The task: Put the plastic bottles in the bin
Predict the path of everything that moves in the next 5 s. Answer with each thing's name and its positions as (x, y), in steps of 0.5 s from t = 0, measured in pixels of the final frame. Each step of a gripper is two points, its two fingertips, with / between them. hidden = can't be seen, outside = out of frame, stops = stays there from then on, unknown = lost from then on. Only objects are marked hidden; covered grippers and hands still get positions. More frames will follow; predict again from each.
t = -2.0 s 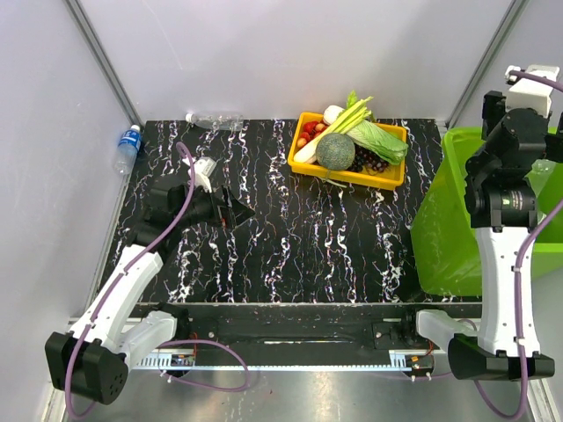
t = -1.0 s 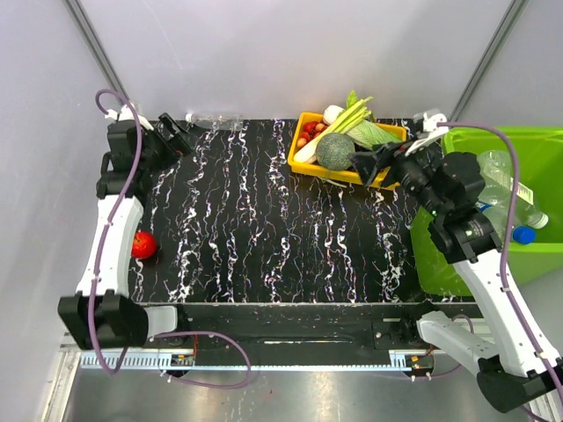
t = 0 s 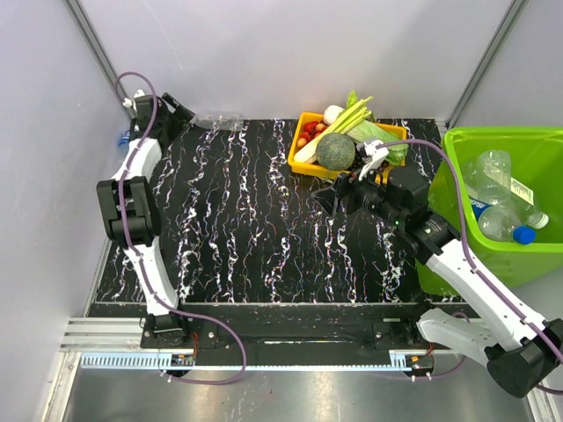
robot's left gripper: (179, 132)/(192, 114) (211, 142)/(215, 123) (218, 129)/(218, 112) (217, 125)/(215, 111) (214, 124)/(210, 109) (214, 119)/(205, 104) (216, 126)/(212, 121) (215, 146)/(211, 128) (213, 138)/(213, 114) (213, 140)/(212, 118) (212, 131)/(209, 118)
robot's right gripper: (313, 194)/(333, 182) (310, 186)/(331, 175) (306, 178)/(329, 167) (302, 170)/(325, 160) (298, 165)/(322, 157) (292, 164)/(315, 156) (291, 162)/(314, 153) (302, 161)/(326, 150) (303, 163)/(327, 152) (298, 167)/(322, 155) (294, 170)/(319, 158)

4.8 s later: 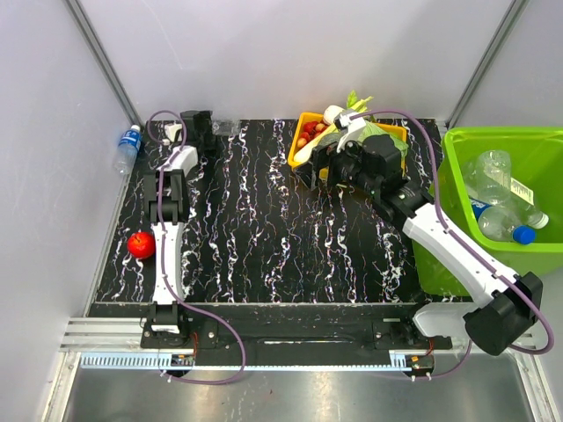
clear unlabeled plastic bottle: (212, 128) (212, 132) (220, 151) (239, 184) (251, 217) (252, 225) (249, 228) (275, 181) (354, 110) (469, 106) (542, 141)
robot's left gripper: (212, 135)/(209, 114) (212, 138)/(211, 130) (217, 158)/(219, 149) (239, 186)/(246, 181) (245, 216)/(254, 219) (245, 224)/(253, 227) (243, 225)/(251, 229) (232, 220)/(254, 229) (226, 218)/(250, 226) (221, 216)/(246, 224) (218, 215)/(244, 222)
robot's right gripper: (295, 169)/(320, 157) (293, 171)/(318, 159) (298, 175)/(322, 162) (306, 173)/(330, 165) (266, 187)/(284, 181) (244, 184)/(261, 182) (245, 191)/(252, 191) (260, 168)/(268, 166) (355, 65)/(368, 64) (488, 37)/(508, 35) (547, 93)/outside

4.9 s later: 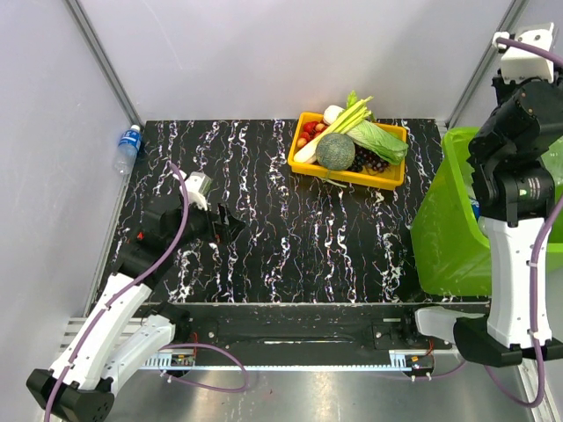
clear unlabeled plastic bottle: (542, 141) hidden hidden (501, 219) stops
robot's left gripper: (219, 216)/(244, 223) (215, 215)/(241, 222) (209, 216)/(237, 222) (203, 215)/(232, 220) (194, 209)/(224, 213) (158, 138)/(191, 140) (141, 155)/(168, 162) (120, 146)/(145, 155) (124, 157)/(145, 168) (117, 152)/(138, 165) (114, 159)/(133, 171)
robot's right gripper: (547, 87)/outside (523, 115)/outside (459, 109)/(499, 112) (345, 132)/(373, 123) (265, 223)/(284, 204) (280, 239)/(297, 221) (304, 237)/(321, 221) (294, 243)/(311, 228) (291, 241)/(311, 225) (286, 243)/(307, 226) (285, 242)/(307, 223)

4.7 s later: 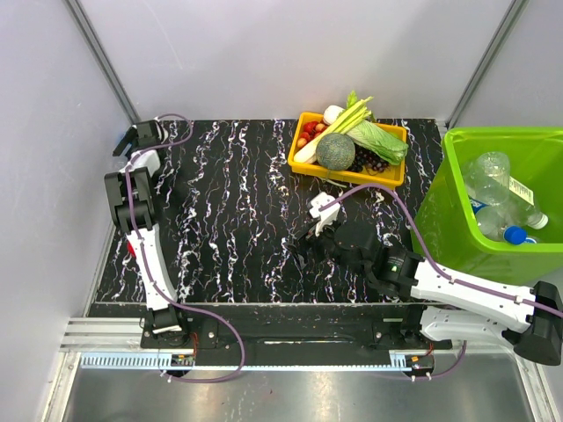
blue-labeled plastic bottle with white cap: (126, 149) (127, 148) (132, 144) (138, 140) (159, 155) (209, 189) (251, 207) (265, 224) (263, 221) (264, 218) (268, 207)
robot's left gripper: (114, 155)/(133, 168) (117, 160)/(131, 171) (120, 158)/(134, 169) (132, 158)/(146, 168) (145, 162)/(165, 161) (210, 216)/(227, 209) (227, 220)/(240, 219) (239, 228)/(249, 228) (234, 223)/(246, 223) (237, 223)/(247, 223) (240, 224)/(248, 224)
robot's right gripper: (286, 243)/(308, 225) (283, 241)/(305, 222) (283, 242)/(305, 222) (290, 238)/(312, 219) (307, 232)/(328, 213) (293, 226)/(315, 210) (261, 217)/(286, 211) (262, 200)/(283, 212) (268, 209)/(287, 226) (266, 206)/(279, 226) (266, 205)/(271, 210)

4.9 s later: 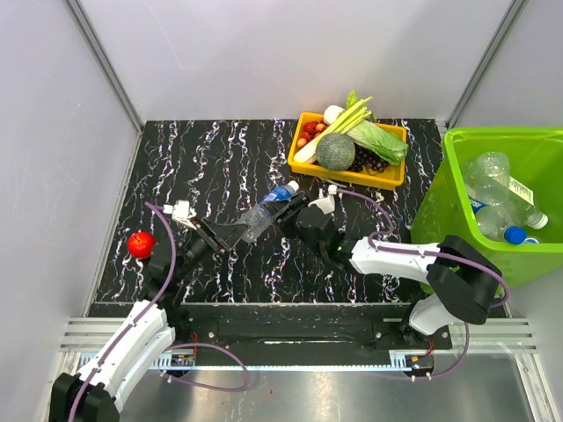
blue-labeled plastic bottle with white cap: (266, 213) (275, 189) (353, 134) (447, 98) (488, 98) (528, 98) hidden hidden hidden (550, 199) (550, 199)
robot's left gripper: (240, 224)/(248, 224) (233, 217)/(248, 219) (213, 213)/(237, 220) (209, 219)/(235, 227) (208, 220)/(234, 227) (207, 220)/(234, 227) stops
robot's right gripper: (265, 204)/(271, 213) (272, 185)/(280, 188) (323, 133)/(338, 132) (483, 89)/(510, 92) (477, 90)/(503, 88) (509, 95)/(534, 94) (561, 129)/outside (543, 127)/outside (446, 112)/(477, 108) (351, 166)/(368, 159) (298, 213)/(323, 205)

